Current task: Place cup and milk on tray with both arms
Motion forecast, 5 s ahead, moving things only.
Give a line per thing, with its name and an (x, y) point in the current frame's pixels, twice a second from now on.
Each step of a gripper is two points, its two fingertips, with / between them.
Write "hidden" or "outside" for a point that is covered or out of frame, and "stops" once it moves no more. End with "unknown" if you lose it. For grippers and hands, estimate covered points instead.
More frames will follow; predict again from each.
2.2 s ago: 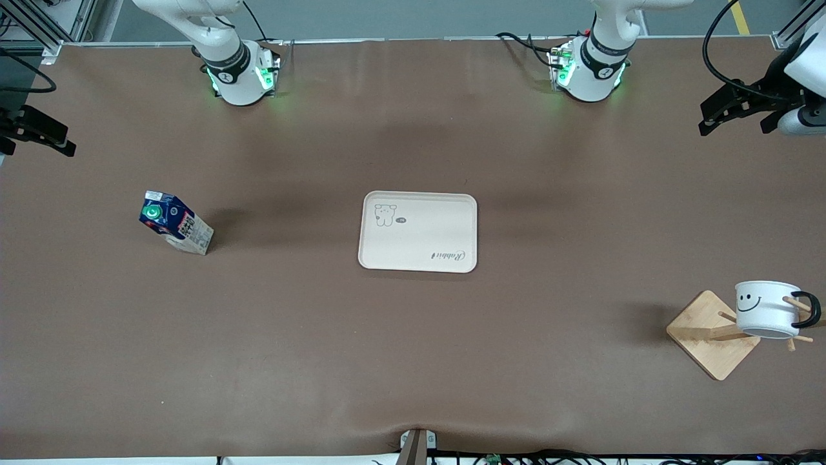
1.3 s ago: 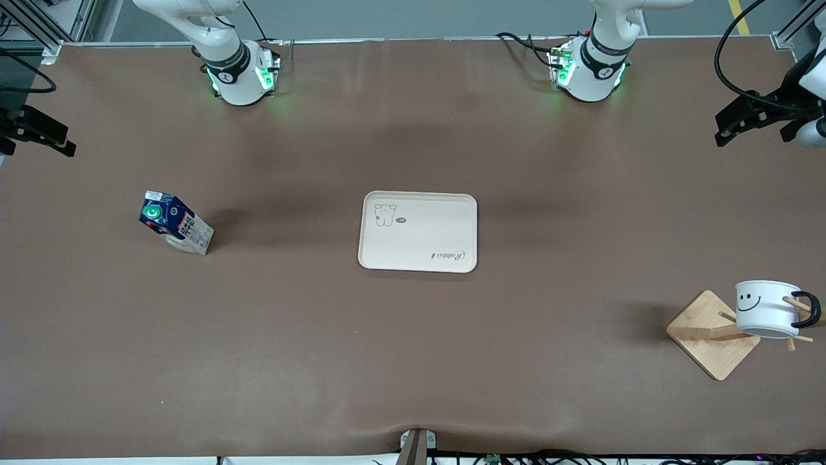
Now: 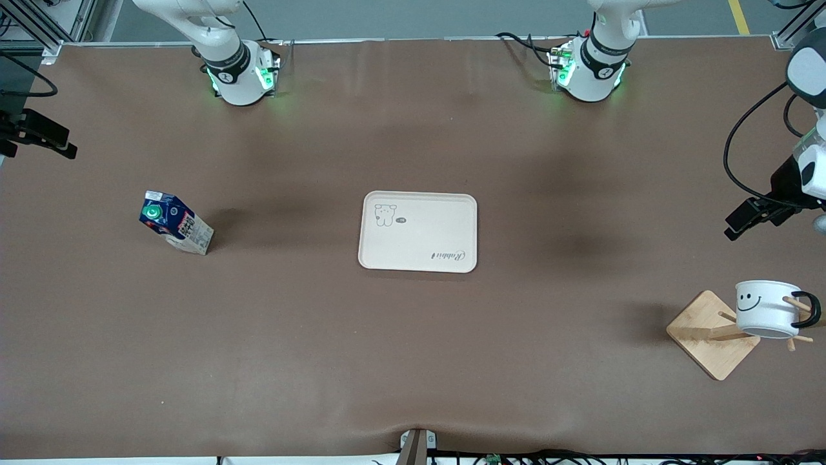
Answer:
robot's left gripper: (731, 238)/(771, 224) (733, 249)/(765, 234) (737, 265)/(766, 252) (732, 284)/(758, 273) (732, 292)/(756, 283) (724, 297)/(746, 290) (727, 298)/(751, 293) (732, 299)/(753, 295) (733, 300)/(745, 298) (734, 300)/(738, 300) (726, 303)/(730, 302)

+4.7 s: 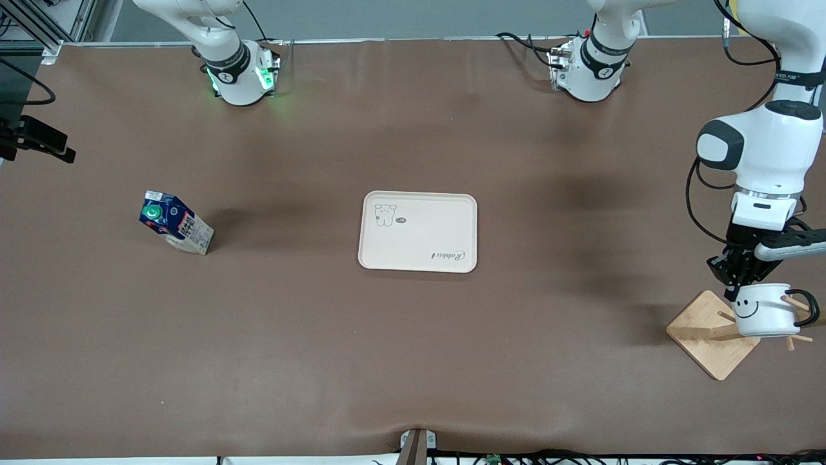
white smiley mug: (768, 310) (761, 314) (754, 306) (746, 298) (725, 288) (643, 263) (561, 239) (516, 225) (482, 215) (460, 208) (458, 207)
robot's left gripper: (732, 301)/(735, 300) (724, 304)/(728, 304) (718, 302)/(722, 301) (718, 288)/(722, 287) (697, 272)/(701, 272) (624, 250)/(627, 249) (540, 229)/(543, 227) (481, 209)/(484, 207) (451, 204)/(453, 202) (440, 205)/(442, 204) (437, 204)/(439, 202)
robot's right gripper: (17, 155)/(71, 158) (16, 156)/(71, 158) (21, 163)/(75, 166) (56, 206)/(103, 208) (71, 224)/(113, 226) (107, 235)/(146, 235) (128, 214)/(164, 219) (138, 203)/(174, 208) (153, 204)/(181, 208) (147, 208)/(171, 212) (134, 206)/(160, 209)

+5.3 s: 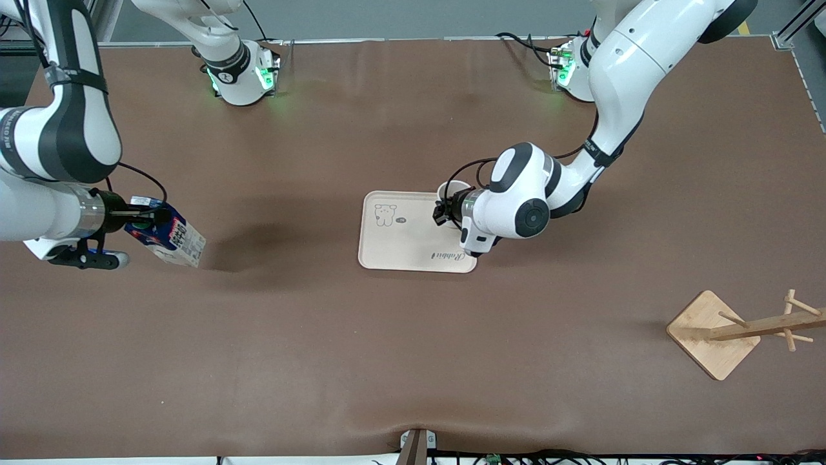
blue milk carton: (167, 232) (187, 239) (210, 235) (265, 228) (304, 224) (344, 220) (376, 217) (377, 216) (380, 214) stops
robot's left gripper: (437, 203)/(439, 201) (436, 206)/(440, 203) (429, 216)/(452, 201) (442, 227)/(473, 208) (514, 244)/(550, 224) (595, 235)/(638, 217) (626, 208)/(673, 189) (657, 192)/(708, 177) (673, 180)/(730, 173) (692, 156)/(751, 154) (690, 141)/(747, 139)
robot's right gripper: (140, 212)/(167, 215) (163, 215)/(192, 217) (181, 214)/(208, 215) (255, 201)/(283, 203) (334, 206)/(362, 207) (364, 210)/(390, 211) (361, 200)/(387, 201) (364, 200)/(389, 200) (370, 197)/(395, 197) (365, 197)/(399, 198) (363, 199)/(400, 200)

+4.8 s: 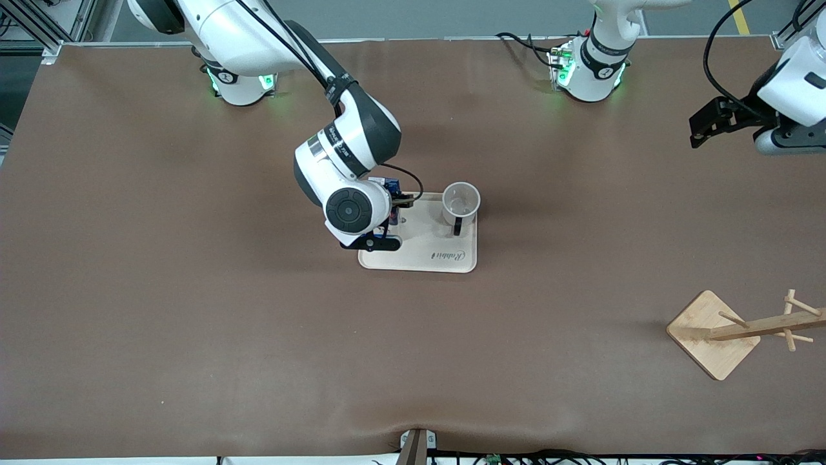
robot's left gripper: (694, 144)/(752, 142) (682, 140)/(740, 139) (676, 139)/(732, 139) (673, 139)/(729, 139) (669, 137)/(725, 139) (668, 137)/(724, 138) (668, 134)/(724, 135) stops
robot's right gripper: (365, 198)/(400, 199) (363, 200)/(400, 201) (354, 201)/(392, 203) (330, 208)/(372, 210) (275, 211)/(318, 219) (162, 218)/(205, 231) (54, 206)/(100, 217) (36, 166)/(85, 174) (39, 169)/(91, 176) stops

